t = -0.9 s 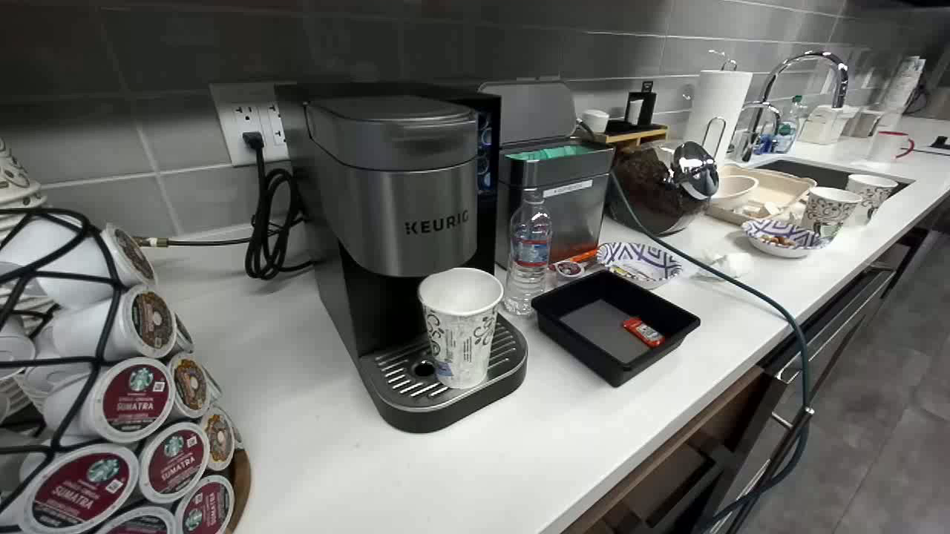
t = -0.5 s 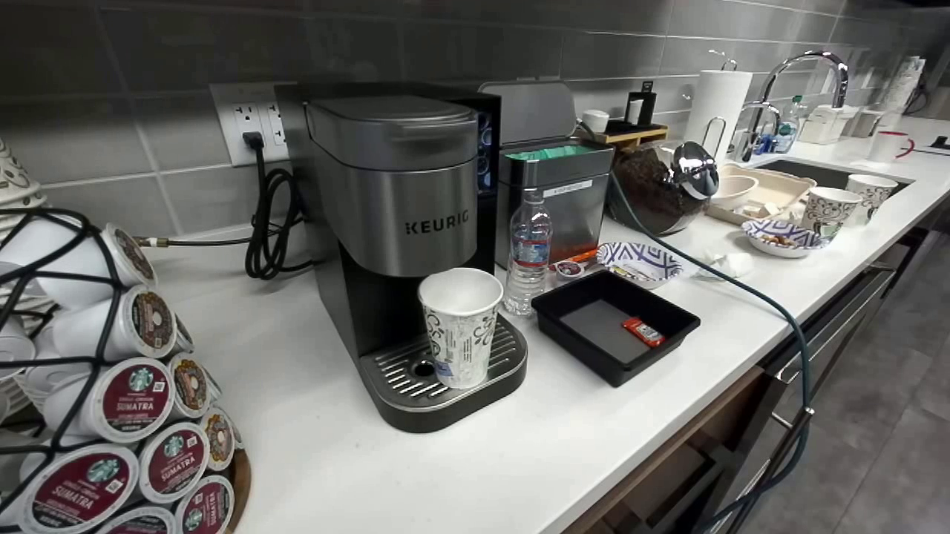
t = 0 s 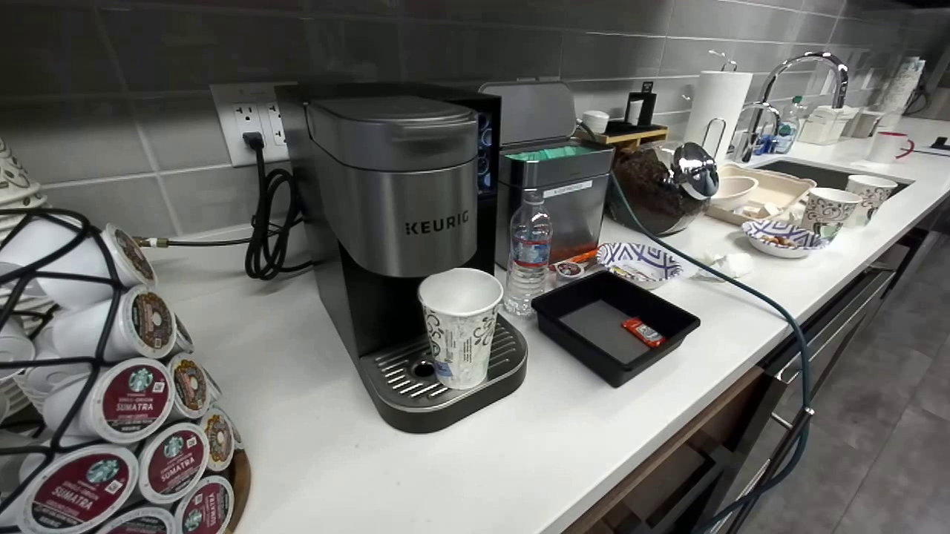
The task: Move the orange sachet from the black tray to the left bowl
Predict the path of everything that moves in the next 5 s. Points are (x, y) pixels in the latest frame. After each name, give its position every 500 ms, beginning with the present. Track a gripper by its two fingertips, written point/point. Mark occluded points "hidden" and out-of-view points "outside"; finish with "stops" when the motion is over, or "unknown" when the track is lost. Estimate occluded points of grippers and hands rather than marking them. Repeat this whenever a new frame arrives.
gripper: outside (902, 149)/(844, 162) (844, 150)/(783, 168) (791, 205)/(736, 233) (706, 252)/(656, 278) (683, 274)/(636, 298) (652, 307)/(620, 320) (652, 309)/(628, 319) (649, 318)/(630, 328) (653, 323)/(631, 336) (656, 322)/(635, 333)

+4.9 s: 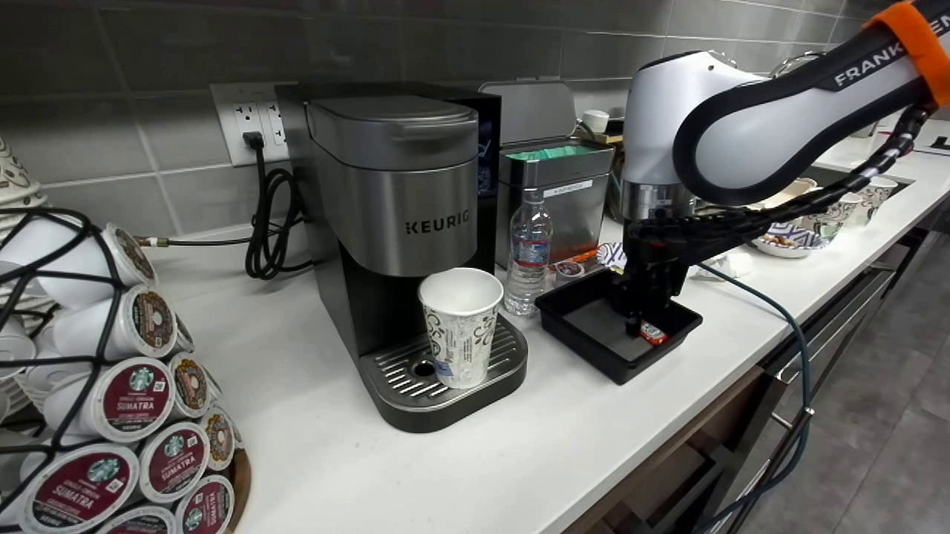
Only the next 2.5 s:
orange sachet: (647, 329) (650, 331) (643, 309) (647, 229) (641, 241) (634, 259)
gripper: (655, 321)/(634, 331) (646, 330)/(639, 333) (636, 304)/(636, 305) (641, 222)/(641, 222) (651, 200)/(647, 201) (664, 206)/(630, 207)

